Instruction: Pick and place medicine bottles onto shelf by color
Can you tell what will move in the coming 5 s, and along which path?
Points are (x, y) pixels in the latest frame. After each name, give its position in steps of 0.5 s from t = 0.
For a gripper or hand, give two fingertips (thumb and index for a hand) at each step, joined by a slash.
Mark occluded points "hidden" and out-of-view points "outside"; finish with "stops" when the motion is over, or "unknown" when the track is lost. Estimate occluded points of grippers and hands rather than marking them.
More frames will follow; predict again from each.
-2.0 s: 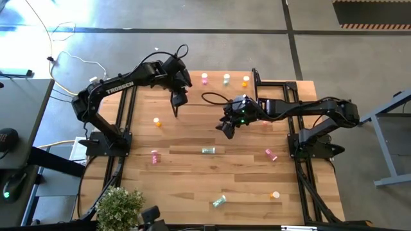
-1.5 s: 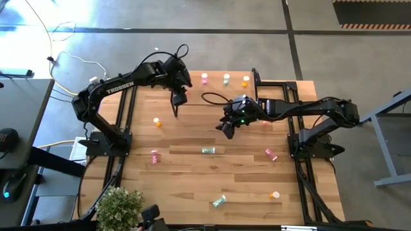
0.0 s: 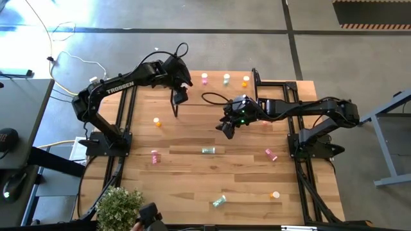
pink bottle with white cap: (155, 157) (155, 157) (155, 157) (155, 157) (155, 157) hidden hidden hidden hidden hidden (177, 149)
robot's left gripper: (183, 82)/(186, 89) (180, 75)/(183, 84) (170, 88)/(173, 95) (164, 113)/(169, 119) (159, 143)/(166, 146) (151, 156)/(159, 156) (149, 159)/(158, 159) (149, 162)/(158, 161) (152, 160)/(158, 160) (154, 160)/(158, 161) (171, 158)/(174, 160)
robot's right gripper: (216, 127)/(220, 121) (217, 128)/(222, 122) (221, 130)/(226, 124) (222, 126)/(227, 121) (223, 120)/(225, 112) (225, 119)/(227, 110) stops

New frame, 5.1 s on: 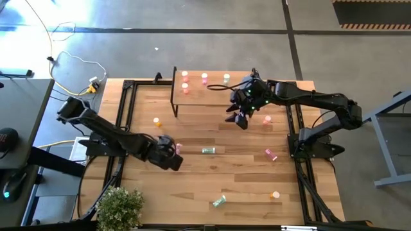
pink bottle with white cap: (177, 149) (191, 131) (201, 118) (203, 112) (205, 107) (205, 106) (206, 104) (207, 100) (208, 95) (206, 91) (205, 90)
robot's left gripper: (174, 154)/(177, 156) (191, 135)/(193, 138) (203, 119)/(205, 123) (206, 110)/(207, 115) (207, 109)/(208, 114) (207, 109)/(208, 114) (207, 109)/(208, 114) (205, 106)/(207, 114) (195, 100)/(198, 108) (185, 91)/(188, 100) (180, 90)/(184, 99)
robot's right gripper: (225, 121)/(226, 112) (217, 117)/(217, 109) (212, 109)/(212, 101) (209, 105)/(208, 96) (203, 110)/(202, 101) (203, 108)/(203, 102) (203, 107)/(203, 102) (203, 104)/(204, 99) (205, 94)/(207, 89) (203, 89)/(206, 84) (202, 87)/(206, 84)

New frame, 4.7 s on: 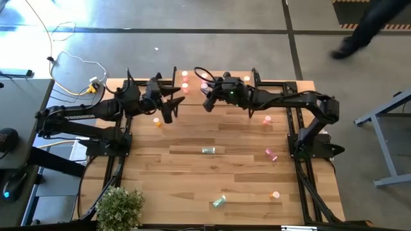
human hand on the right: outside outside outside outside outside outside outside (193, 18)/(196, 18) (179, 23)/(182, 23) (170, 28)/(174, 31) (177, 33)/(185, 42)
robot's left gripper: (181, 89)/(185, 97) (180, 91)/(184, 99) (180, 91)/(184, 99) (180, 91)/(184, 99) (180, 91)/(184, 99) (180, 91)/(184, 99) (180, 91)/(184, 99) (180, 91)/(184, 100) (180, 92)/(184, 100) (183, 104)/(186, 113) (193, 126)/(195, 135)
robot's right gripper: (201, 88)/(204, 84) (201, 89)/(205, 85) (201, 89)/(205, 86) (201, 89)/(204, 86) (201, 90)/(204, 86) (201, 89)/(204, 86) (200, 91)/(204, 85) (203, 93)/(208, 87) (203, 99)/(208, 93) (210, 108)/(215, 102) (220, 116)/(225, 110)

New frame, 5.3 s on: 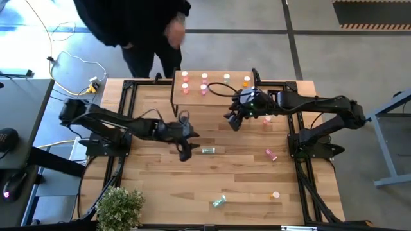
teal bottle with white cap: (209, 151) (209, 151) (209, 151) (209, 151) (212, 152) (220, 146) (228, 140) (233, 135) (233, 131) stops
robot's left gripper: (199, 136)/(200, 145) (207, 145)/(208, 153) (206, 148)/(207, 156) (207, 152)/(207, 155) (211, 152)/(211, 156) (223, 146)/(223, 150) (227, 139)/(228, 142) (231, 133)/(231, 137) stops
robot's right gripper: (224, 116)/(229, 109) (225, 117)/(230, 110) (226, 117)/(230, 110) (227, 118)/(231, 112) (226, 126)/(230, 120) (229, 133)/(234, 128) (230, 132)/(235, 128) (231, 134)/(236, 131) (232, 131)/(235, 129) stops

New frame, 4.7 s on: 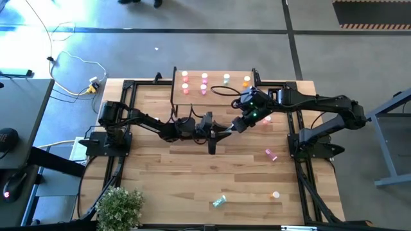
teal bottle with white cap: (232, 129) (232, 128) (231, 126) (232, 109) (232, 96) (231, 94) (229, 92) stops
robot's left gripper: (231, 130)/(231, 134) (231, 131)/(231, 136) (228, 127)/(229, 135) (218, 123)/(219, 131) (212, 116)/(214, 124) (206, 117)/(208, 124) (203, 119)/(205, 126) stops
robot's right gripper: (232, 129)/(235, 127) (232, 128)/(235, 127) (233, 125)/(236, 124) (233, 108)/(236, 106) (238, 84)/(241, 81) (237, 85)/(239, 81) (230, 93)/(231, 89) stops

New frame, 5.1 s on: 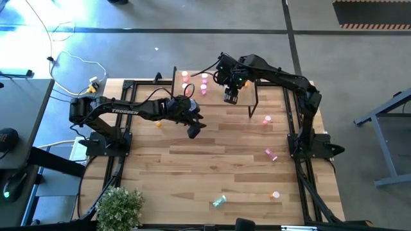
robot's left gripper: (203, 119)/(205, 126) (203, 119)/(205, 126) (203, 119)/(205, 126) (202, 115)/(204, 123) (202, 117)/(203, 126) (201, 123)/(202, 132) stops
robot's right gripper: (228, 93)/(230, 87) (228, 94)/(229, 88) (231, 90)/(234, 84) (241, 100)/(245, 95) (259, 129)/(264, 126) (270, 159)/(274, 154) (277, 183)/(282, 177) (277, 195)/(283, 189) (274, 198)/(279, 191) (274, 196)/(277, 192) (273, 198)/(275, 194)

